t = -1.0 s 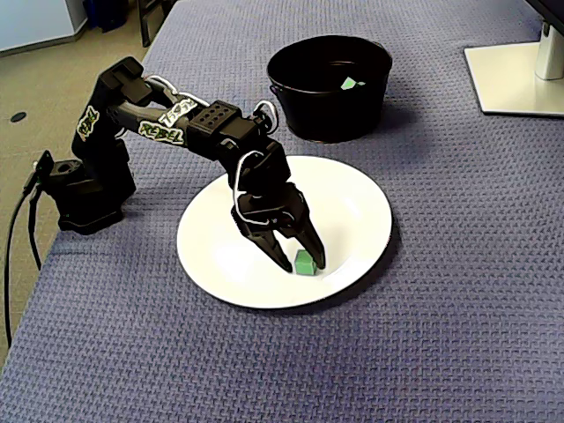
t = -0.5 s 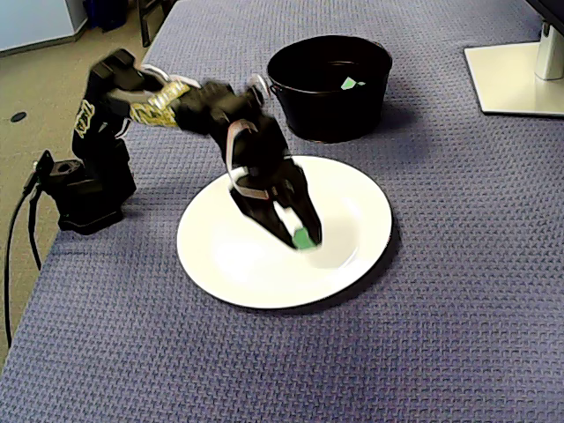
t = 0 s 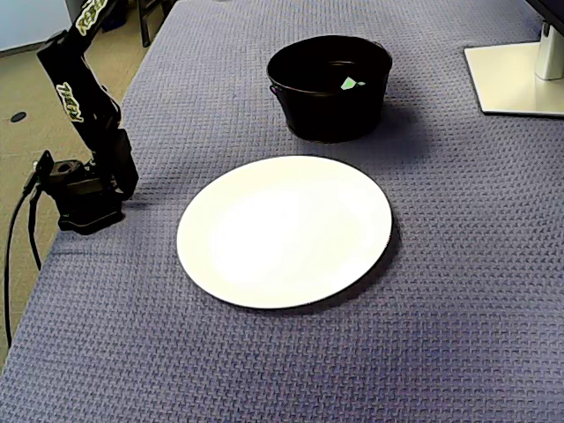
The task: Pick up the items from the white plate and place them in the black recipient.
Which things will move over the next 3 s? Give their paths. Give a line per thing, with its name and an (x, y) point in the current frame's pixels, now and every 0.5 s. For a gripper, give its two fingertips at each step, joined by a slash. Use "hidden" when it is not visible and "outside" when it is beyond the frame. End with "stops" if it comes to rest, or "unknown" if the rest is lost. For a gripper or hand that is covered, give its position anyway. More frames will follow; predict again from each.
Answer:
gripper: outside (335, 52)/(335, 50) (327, 49)/(328, 44) (274, 28)/(276, 21) (235, 132)/(236, 130) (225, 167)/(225, 166) (188, 195)/(188, 195)

